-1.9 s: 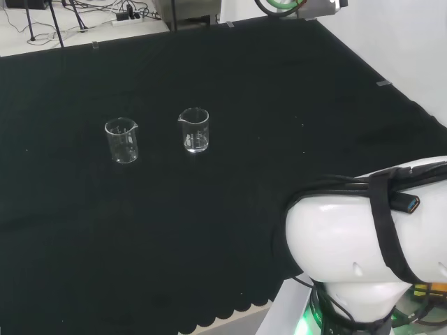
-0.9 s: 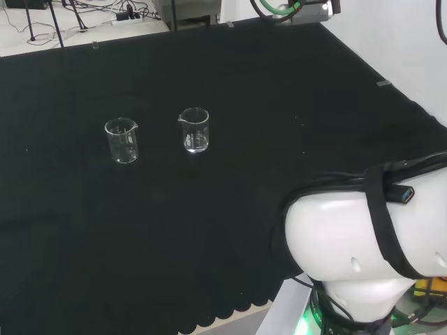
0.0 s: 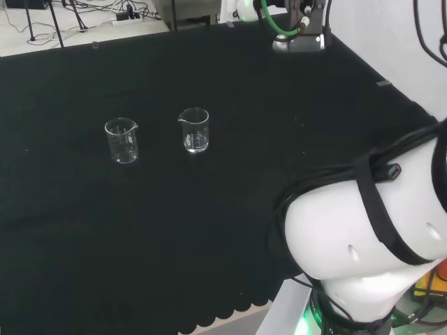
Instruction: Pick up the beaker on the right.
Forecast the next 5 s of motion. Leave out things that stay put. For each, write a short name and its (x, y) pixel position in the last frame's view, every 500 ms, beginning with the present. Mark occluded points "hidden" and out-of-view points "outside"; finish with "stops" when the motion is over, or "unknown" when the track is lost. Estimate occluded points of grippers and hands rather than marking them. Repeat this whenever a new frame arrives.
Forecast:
robot's hand: outside (241, 27) (235, 54) (238, 56) (223, 90) (213, 105) (210, 108) (206, 109) (200, 112) (198, 116) (195, 115)

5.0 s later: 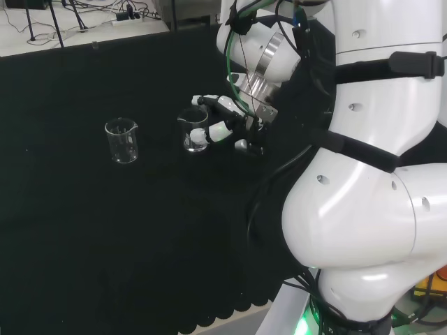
glass beaker with clear liquid: (194, 130) (193, 129) (193, 129) (193, 129) (193, 129) (193, 129) (193, 128) (192, 127) (191, 125) (191, 119) (192, 113)
robot's hand: (195, 115) (191, 117) (187, 117) (185, 117) (185, 115) (184, 117) (183, 117) (183, 123) (182, 119) (180, 110) (180, 106)

